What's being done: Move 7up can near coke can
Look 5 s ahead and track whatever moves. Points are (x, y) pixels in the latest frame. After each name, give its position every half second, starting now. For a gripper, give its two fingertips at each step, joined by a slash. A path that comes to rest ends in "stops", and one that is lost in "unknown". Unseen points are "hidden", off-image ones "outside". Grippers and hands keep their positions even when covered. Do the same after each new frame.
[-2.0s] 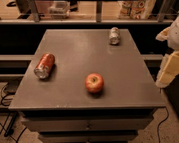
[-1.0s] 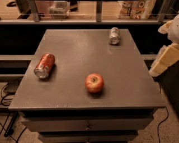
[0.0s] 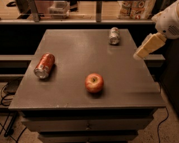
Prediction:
robot gripper: (136, 58)/(138, 51) (130, 55)/(132, 49) (124, 53)/(127, 47) (115, 45)/(118, 40) (110, 40)/(112, 35) (106, 37)/(109, 33) (105, 36)/(108, 32) (101, 33)/(104, 30) (100, 32)/(103, 29) (102, 34)/(105, 31) (104, 35)/(108, 31)

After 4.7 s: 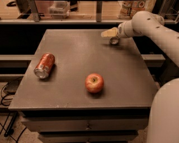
silver 7up can: (114, 36) (114, 34) (113, 32) (111, 25) (109, 19) (106, 22) (103, 24) (94, 32) (83, 40) (80, 41) (76, 44)
robot gripper: (102, 35)/(105, 32) (105, 36)/(109, 31) (108, 36)/(112, 31) (107, 31)/(111, 25) (106, 26)/(110, 20) (103, 28)/(107, 22) (100, 31)/(105, 24) (92, 38)/(97, 31) (83, 48)/(87, 40) (79, 50)/(83, 41) (76, 53)/(80, 44)

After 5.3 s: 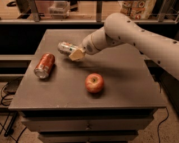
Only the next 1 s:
silver 7up can: (70, 51) (69, 54) (71, 57)
robot gripper: (70, 58)/(75, 50) (69, 63)/(73, 53) (70, 66)/(74, 56)

